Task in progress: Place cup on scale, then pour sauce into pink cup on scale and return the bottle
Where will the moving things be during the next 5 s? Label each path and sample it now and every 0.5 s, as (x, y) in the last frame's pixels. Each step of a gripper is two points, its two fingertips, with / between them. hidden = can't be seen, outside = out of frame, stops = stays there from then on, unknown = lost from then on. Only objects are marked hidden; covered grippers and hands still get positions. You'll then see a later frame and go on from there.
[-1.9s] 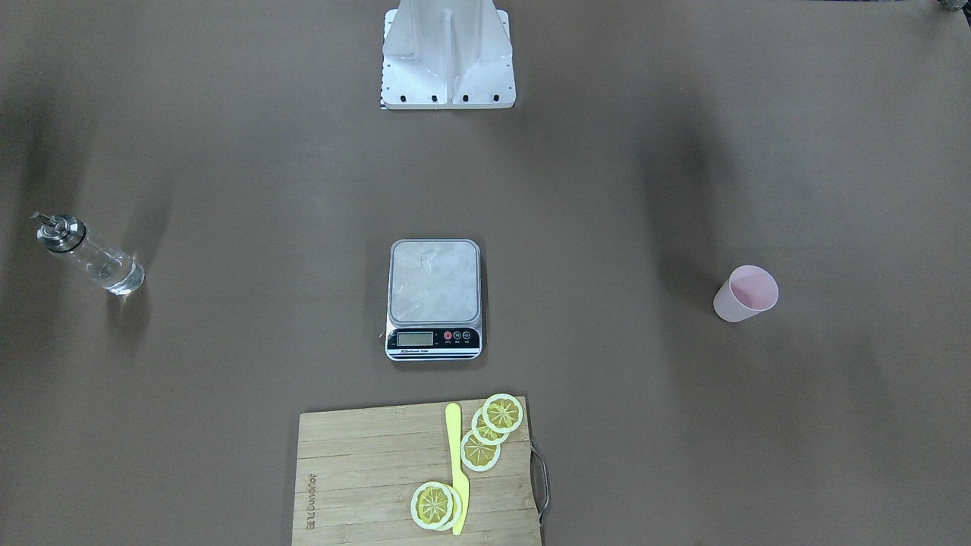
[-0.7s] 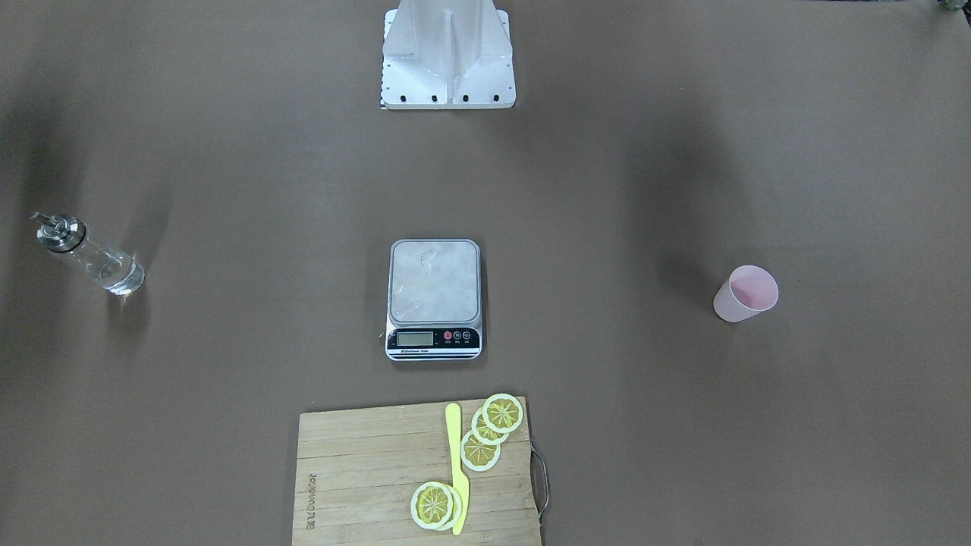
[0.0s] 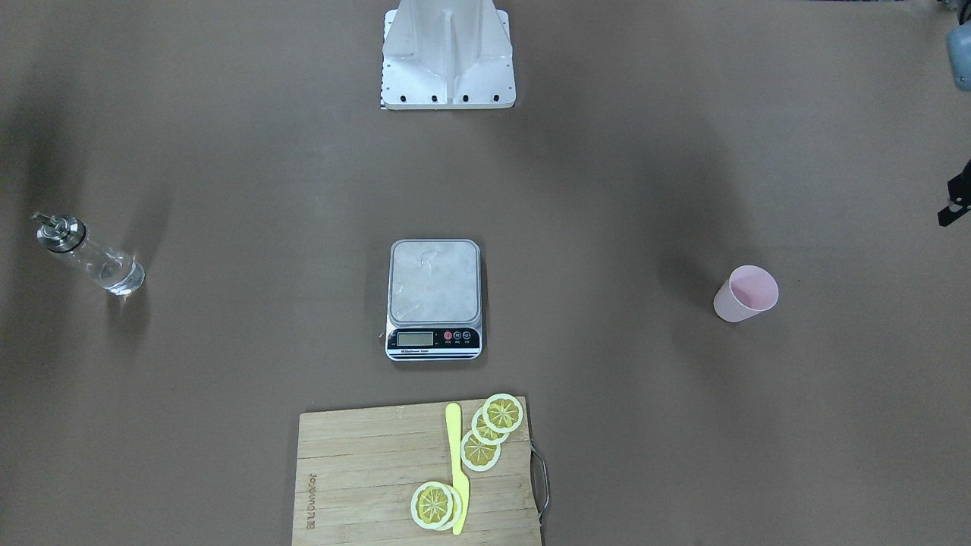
robot's left gripper: outside/(945, 221) outside/(915, 262) (920, 283)/(858, 272) (863, 281)/(805, 272) (830, 290)/(778, 280) (816, 295)/(771, 286) (796, 298)/(753, 290) (784, 297)/(753, 292) (772, 295)/(750, 291) (769, 294)/(755, 292) (760, 294)/(758, 293)

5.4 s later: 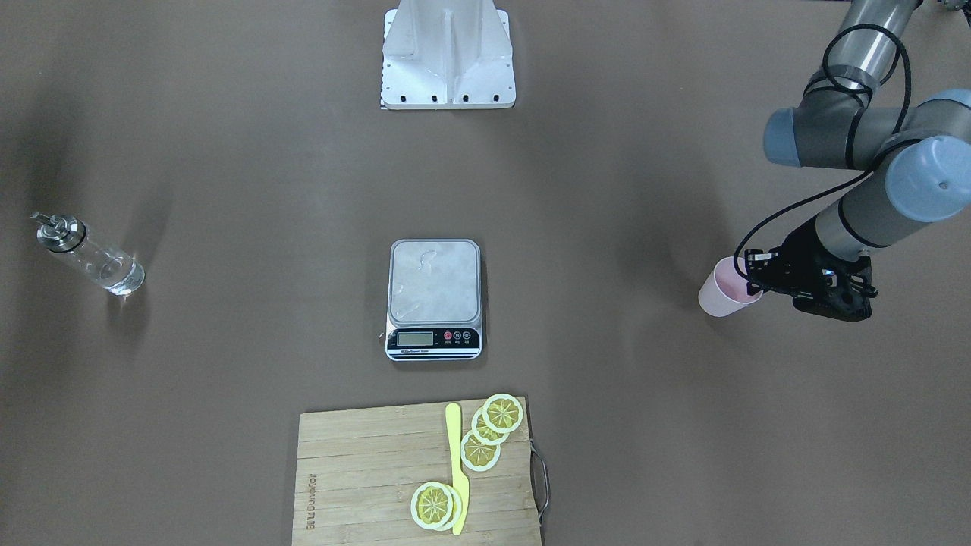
pink plastic cup: (730, 287) (681, 273) (632, 260) (583, 251) (534, 242) (496, 237) (476, 239) (458, 242) (452, 255) (448, 257) (444, 259)
robot's left gripper: (753, 290)/(751, 290) (715, 274)/(713, 274) (654, 258)/(652, 258) (583, 239)/(581, 239) (546, 228)/(543, 228) (521, 234)/(519, 234) (498, 236)/(496, 236) (485, 241)/(482, 241) (480, 253)/(478, 253) (473, 259)/(471, 259) (476, 257)/(460, 257)

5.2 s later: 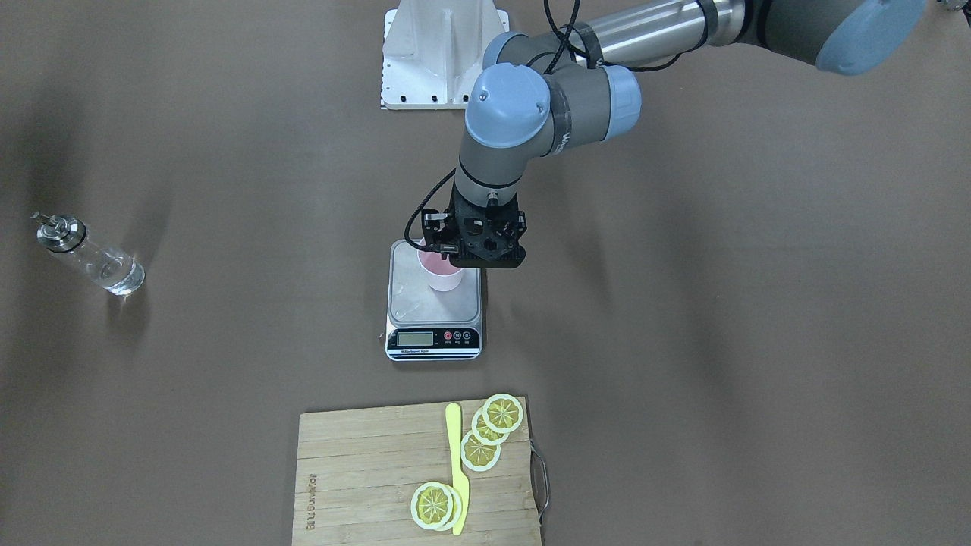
robot's left gripper: (483, 255)/(451, 254) (498, 247)/(441, 244) (549, 239)/(490, 235) (641, 248)/(580, 242) (694, 252)/(631, 244) (730, 251)/(666, 242) (797, 254)/(730, 242) (814, 254)/(747, 243) stops
robot's right gripper: outside outside outside outside outside outside outside outside (15, 188)/outside (33, 194)/outside (54, 200)/(8, 248)

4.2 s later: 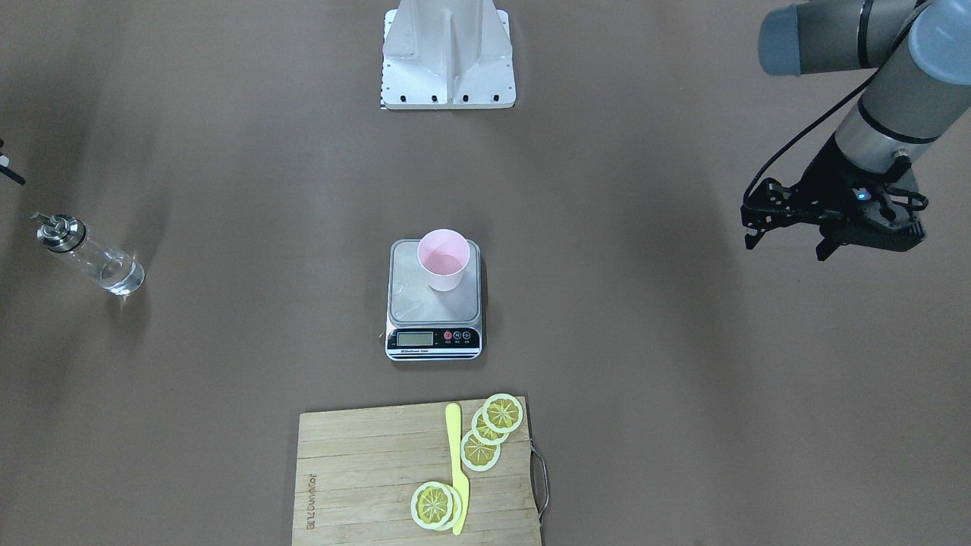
robot's right gripper: (28, 191)/outside (42, 197)/outside (66, 206)/(20, 253) (83, 216)/(38, 262) (92, 221)/(49, 266) (95, 221)/(53, 266) (91, 227)/(48, 271) (100, 231)/(56, 275) (112, 229)/(70, 273) stops

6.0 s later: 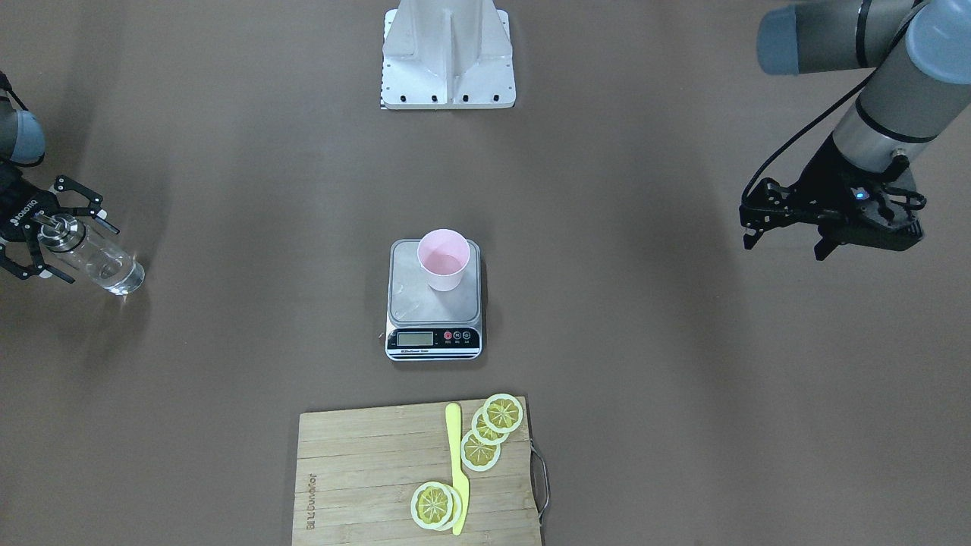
clear glass bottle with metal spout: (94, 256) (94, 256) (94, 256) (93, 256) (88, 255) (83, 253) (78, 252) (104, 231) (135, 205) (164, 185) (192, 178)
robot's right gripper: (122, 240)/(81, 285) (124, 242)/(84, 287) (124, 245)/(86, 288) (122, 253)/(94, 284) (126, 250)/(98, 282) (120, 249)/(92, 281) (112, 248)/(81, 281) (133, 228)/(99, 262) (155, 197)/(116, 231) (205, 184)/(166, 217) (224, 175)/(187, 208)

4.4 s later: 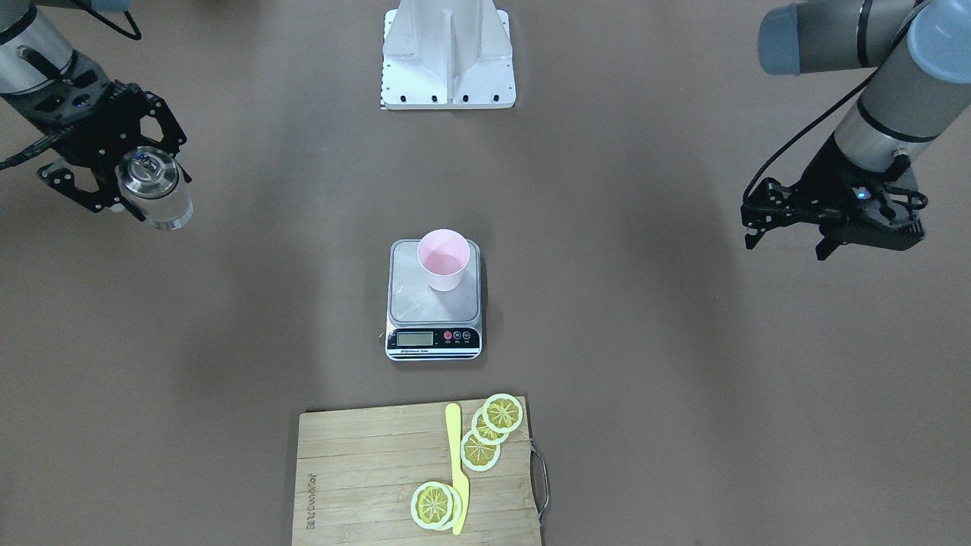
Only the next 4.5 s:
clear glass bottle with metal spout: (156, 187) (184, 180) (212, 173) (232, 174) (248, 186) (267, 201) (285, 209) (303, 215) (319, 221) (321, 214)
robot's right gripper: (189, 188)/(150, 222) (221, 177)/(182, 210) (233, 171)/(197, 203) (247, 173)/(213, 204) (261, 182)/(229, 212) (277, 194)/(247, 224) (295, 205)/(266, 237) (313, 214)/(288, 246) (326, 214)/(303, 246) (329, 208)/(309, 239)

